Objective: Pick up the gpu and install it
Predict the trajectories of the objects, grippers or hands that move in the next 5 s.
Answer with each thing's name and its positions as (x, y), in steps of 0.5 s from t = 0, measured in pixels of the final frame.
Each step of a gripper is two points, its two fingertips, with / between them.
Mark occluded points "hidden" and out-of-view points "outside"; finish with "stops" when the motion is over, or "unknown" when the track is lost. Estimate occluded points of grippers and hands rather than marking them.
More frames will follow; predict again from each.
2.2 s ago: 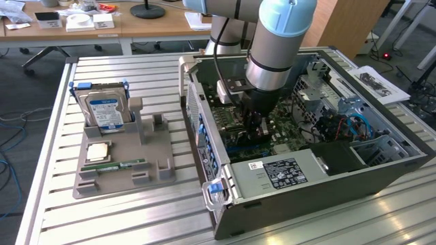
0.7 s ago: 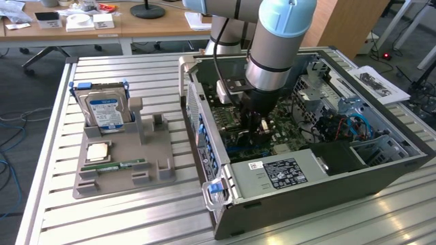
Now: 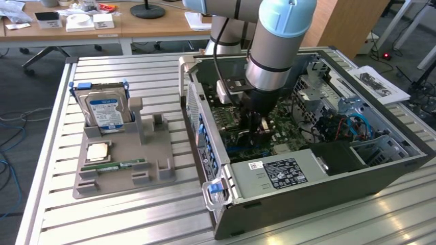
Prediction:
gripper: (243, 129)/(250, 146) (243, 128)/(251, 145) (243, 126)/(251, 143) (244, 124)/(251, 142) (244, 124)/(251, 142) (244, 126)/(251, 141) (245, 129)/(249, 138) stops

